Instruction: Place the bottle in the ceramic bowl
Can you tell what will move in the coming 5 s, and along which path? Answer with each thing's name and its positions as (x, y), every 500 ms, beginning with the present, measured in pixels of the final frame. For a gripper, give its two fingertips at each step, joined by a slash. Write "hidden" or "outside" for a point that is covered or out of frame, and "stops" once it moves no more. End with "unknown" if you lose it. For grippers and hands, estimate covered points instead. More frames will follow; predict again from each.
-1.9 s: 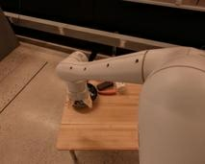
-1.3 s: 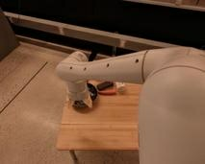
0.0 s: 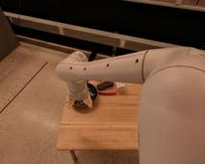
robot's right gripper: (72, 109)/(91, 107) (67, 96)/(87, 93) (67, 87)/(87, 85) (75, 80)/(94, 77) (84, 69)/(102, 68) (86, 71)/(103, 69) (98, 68)/(115, 64) (104, 66)/(120, 65) (115, 69)/(130, 70) (113, 75)/(128, 75) (113, 76)/(128, 75)

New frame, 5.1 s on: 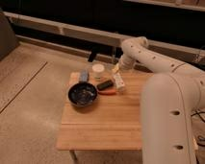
clear plastic bottle with white label: (119, 81) (119, 81) (119, 81) (119, 81) (119, 81) (119, 80) (120, 75) (121, 68) (122, 62) (122, 56) (123, 54)
robot's right gripper: (113, 76)/(128, 75) (114, 76)/(128, 73) (110, 76)/(124, 74) (113, 78)/(126, 77) (112, 83)/(124, 82) (117, 82)/(120, 82) (118, 78)/(119, 77) (121, 71)/(122, 71) (120, 65)/(121, 65) (122, 64)/(123, 64) (122, 57)/(124, 57)

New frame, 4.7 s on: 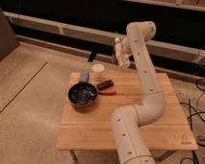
clear plastic bottle with white label: (122, 54) (124, 54) (140, 62) (127, 64) (115, 67) (107, 69) (110, 75) (101, 74) (93, 79) (85, 86) (87, 84)
robot's right gripper: (122, 59)/(123, 59) (126, 59)/(127, 59) (138, 65)/(139, 65) (135, 75)/(136, 75) (117, 74)/(118, 74) (104, 71)/(106, 71) (110, 77)/(111, 77) (99, 75)/(100, 75) (89, 79)/(90, 78) (83, 87)/(84, 86) (85, 87)/(86, 86)

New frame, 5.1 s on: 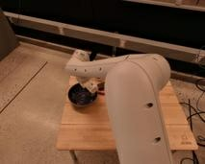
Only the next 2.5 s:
clear plastic bottle with white label: (88, 83) (86, 83) (84, 86) (84, 88) (85, 90) (84, 91)
robot's right gripper: (86, 85)/(87, 84) (84, 85)/(85, 84) (82, 88)/(83, 86) (78, 91)/(88, 84) (77, 91)/(90, 83) (78, 91)/(90, 83)

